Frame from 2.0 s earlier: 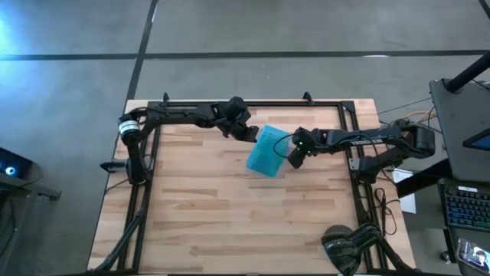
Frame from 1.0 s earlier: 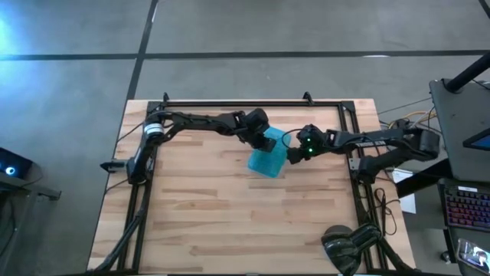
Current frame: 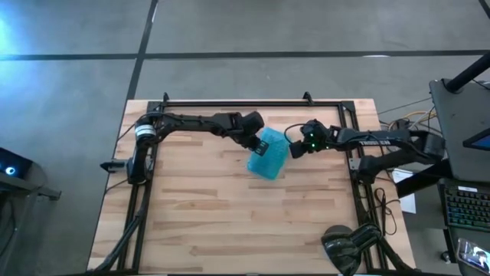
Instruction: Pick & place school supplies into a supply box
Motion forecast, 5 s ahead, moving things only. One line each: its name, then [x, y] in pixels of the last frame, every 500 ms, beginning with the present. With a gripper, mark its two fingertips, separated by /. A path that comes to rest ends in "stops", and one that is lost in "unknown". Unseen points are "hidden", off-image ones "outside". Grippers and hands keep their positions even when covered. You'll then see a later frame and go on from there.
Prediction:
teal plastic supply box: [269, 153] [261, 165] [255, 163] stops
robot's left gripper: [258, 147]/[258, 147] [249, 160]/[249, 160] [246, 148]/[246, 148] [251, 126]/[251, 126] [258, 147]/[258, 147] [253, 154]/[253, 154] [238, 162]/[238, 162] [211, 169]/[211, 169] [202, 169]/[202, 169] [198, 160]/[198, 160] [192, 155]/[192, 155]
robot's right gripper: [292, 148]/[295, 147] [279, 150]/[282, 148] [287, 138]/[291, 136] [315, 126]/[317, 123] [331, 140]/[330, 137] [315, 148]/[314, 146] [310, 158]/[309, 156] [312, 164]/[311, 161] [312, 164]/[311, 162] [314, 173]/[312, 171] [313, 173]/[312, 171]

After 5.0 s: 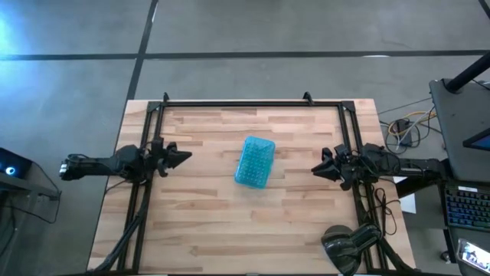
robot's right gripper: [313, 173]/[312, 171] [313, 173]/[312, 171] [310, 170]/[309, 167] [310, 169]/[309, 166] [309, 170]/[309, 166] [309, 166]/[308, 163] [309, 166]/[308, 163] [311, 168]/[311, 165] [312, 172]/[311, 169] [310, 171]/[310, 167] [309, 159]/[310, 156]

